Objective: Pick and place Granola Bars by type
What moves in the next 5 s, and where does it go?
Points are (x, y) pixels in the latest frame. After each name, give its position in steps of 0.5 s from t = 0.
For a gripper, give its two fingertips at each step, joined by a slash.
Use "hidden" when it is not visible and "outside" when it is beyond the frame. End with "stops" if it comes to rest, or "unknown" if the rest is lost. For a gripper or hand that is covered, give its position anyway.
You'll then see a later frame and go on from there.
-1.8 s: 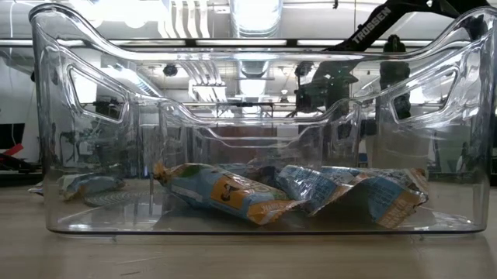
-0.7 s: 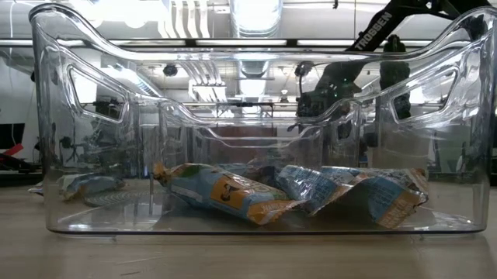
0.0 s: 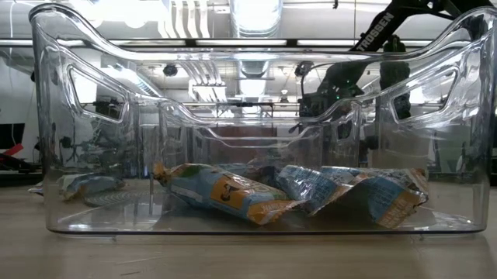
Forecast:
blue Quaker granola bar: hidden hidden hidden hidden hidden (312, 109) (290, 60) hidden hidden hidden (222, 192)
blue Quaker granola bar: (368, 195) (368, 195) (368, 195) (368, 195) (368, 195) (368, 195) (368, 195) (368, 195) (368, 195) (381, 194) (397, 194)
robot's right gripper: (333, 181)/(350, 182) (336, 182)/(345, 182) (336, 182)/(342, 182) (335, 162)/(339, 163) (328, 128)/(332, 129) (316, 121)/(320, 123) (276, 73)/(280, 76) outside outside outside outside

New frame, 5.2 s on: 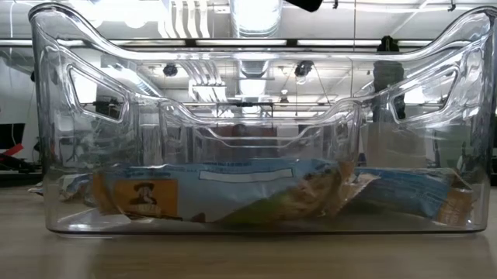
robot's left gripper: outside outside outside outside outside outside (119, 5)/outside (104, 49)/(68, 35) (91, 98)/(55, 88) (83, 122)/(52, 114) (86, 128)/(85, 119)

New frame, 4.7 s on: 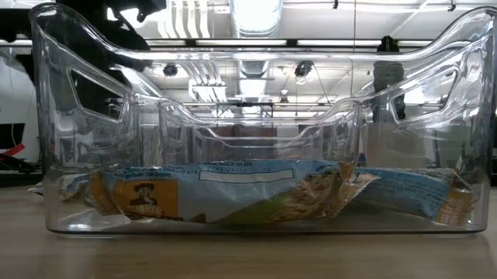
blue Quaker granola bar: (81, 186) (81, 186) (81, 186) (81, 186) (75, 186) (67, 187) (67, 187) (67, 187) (64, 187) (54, 184) (43, 179)
robot's left gripper: (81, 126)/(59, 117) (78, 133)/(96, 127) (64, 146)/(95, 143) (89, 151)/(120, 145) (69, 168)/(99, 165) (87, 148)/(111, 140) (86, 154)/(111, 138) (77, 164)/(104, 151) (71, 181)/(100, 171) (68, 187)/(88, 181) (70, 163)/(83, 160)

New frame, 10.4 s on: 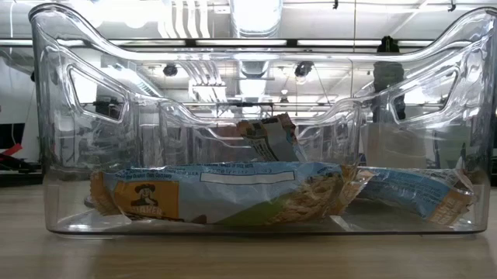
robot's left gripper: outside outside outside outside outside (176, 16)/(176, 16) (172, 65)/(172, 65) (144, 45)/(144, 45) (137, 69)/(137, 69) (135, 80)/(135, 80) (128, 77)/(128, 77)
robot's right gripper: outside outside outside outside outside outside (404, 31)/(404, 31) (407, 20)/(407, 20) (405, 38)/(405, 38) (403, 59)/(403, 59) (399, 60)/(399, 60)

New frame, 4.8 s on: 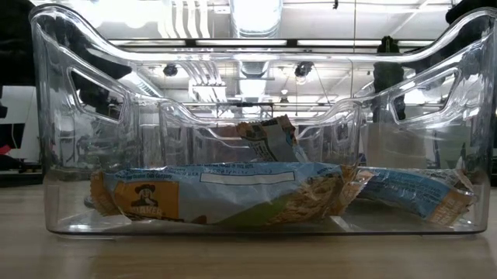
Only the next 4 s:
robot's left gripper: (131, 79)/(131, 79) (126, 72)/(126, 72) stops

